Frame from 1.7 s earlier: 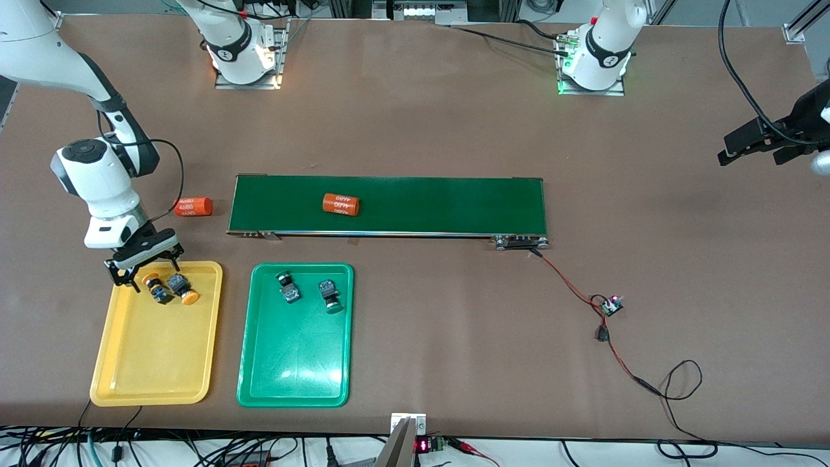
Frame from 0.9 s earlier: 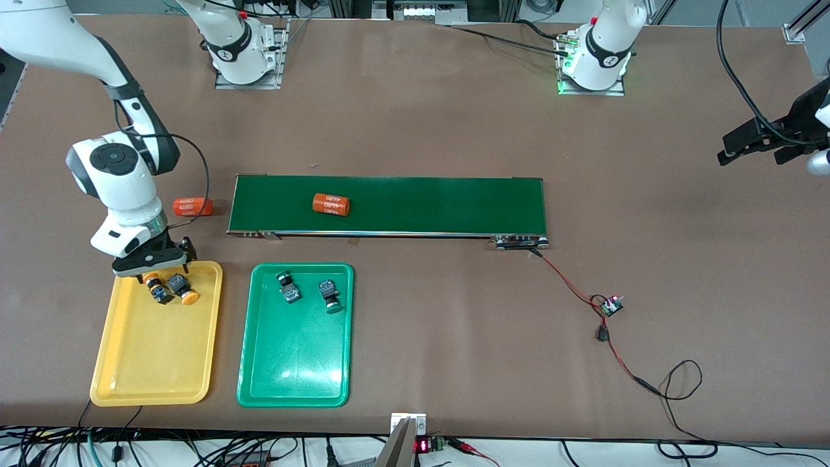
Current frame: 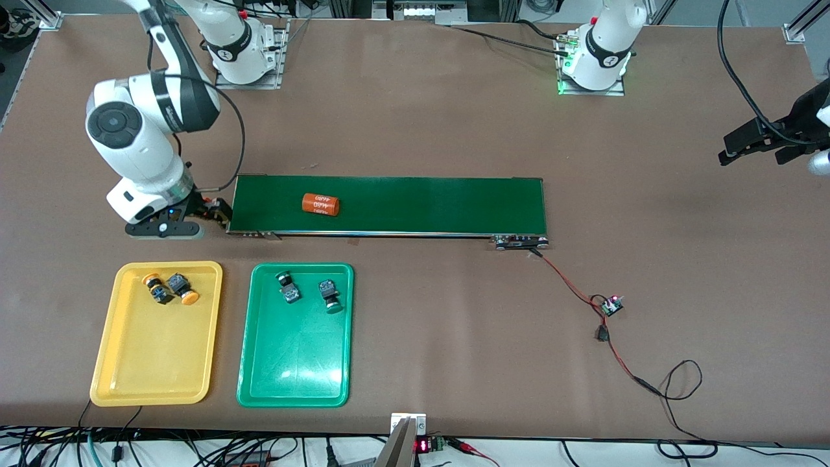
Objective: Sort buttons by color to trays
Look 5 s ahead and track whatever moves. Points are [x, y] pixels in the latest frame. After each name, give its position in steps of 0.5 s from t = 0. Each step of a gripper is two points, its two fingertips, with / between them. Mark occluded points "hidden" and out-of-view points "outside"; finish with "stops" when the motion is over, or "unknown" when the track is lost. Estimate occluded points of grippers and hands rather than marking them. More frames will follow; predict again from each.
orange cylinder with white print: [320, 204] [314, 204] [309, 204] [303, 204] [297, 204] [292, 204] [287, 204] [281, 205] [275, 206] [270, 206] [264, 206]
robot's left gripper: [722, 160]/[774, 160] [738, 121]/[791, 119] [807, 96]/outside [773, 145]/[821, 139] [728, 151]/[781, 151] [742, 181]/[793, 179] [738, 186]/[789, 185] [726, 184]/[778, 184] [726, 181]/[779, 182] [724, 180]/[780, 181] [733, 181]/[788, 181]
robot's right gripper: [180, 225]/[221, 226] [167, 183]/[212, 181] [117, 153]/[167, 150] [98, 139]/[150, 135] [97, 134]/[149, 130] [91, 134]/[144, 130] [67, 137]/[120, 131] [56, 136]/[109, 129] [68, 137]/[122, 128] [68, 138]/[121, 129] [73, 143]/[126, 133]

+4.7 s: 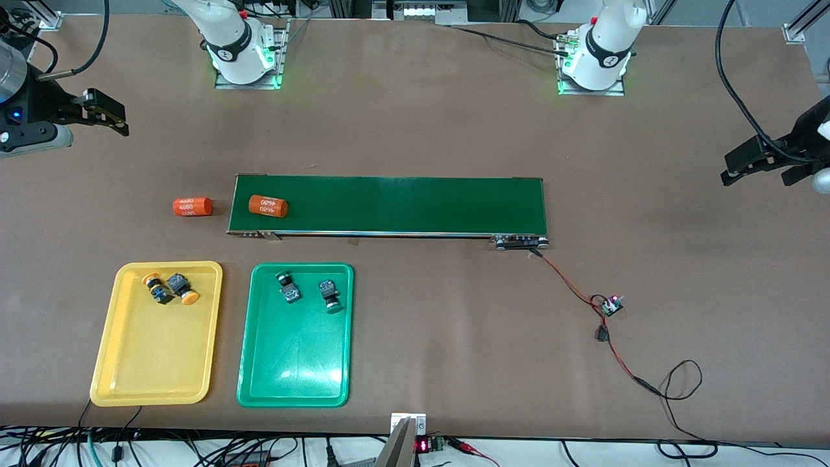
orange cylinder with white print: [267, 206] [262, 206] [257, 206] [252, 206] [246, 207] [239, 209] [233, 210] [218, 212] [204, 217] [197, 229] [189, 242]
orange cylinder with white print: [192, 206] [192, 206] [192, 206] [192, 206] [192, 206] [192, 206] [192, 206] [191, 203] [187, 198] [175, 183] [164, 168]
robot's right gripper: [72, 142]/[125, 132] [73, 143]/[126, 133] [74, 142]/[127, 135] [75, 141]/[128, 136] [78, 143]/[130, 141] [83, 148]/[134, 145] [80, 148]/[131, 146] [80, 151]/[131, 148] [97, 160]/[146, 155] [110, 163]/[160, 156] [115, 164]/[164, 157]

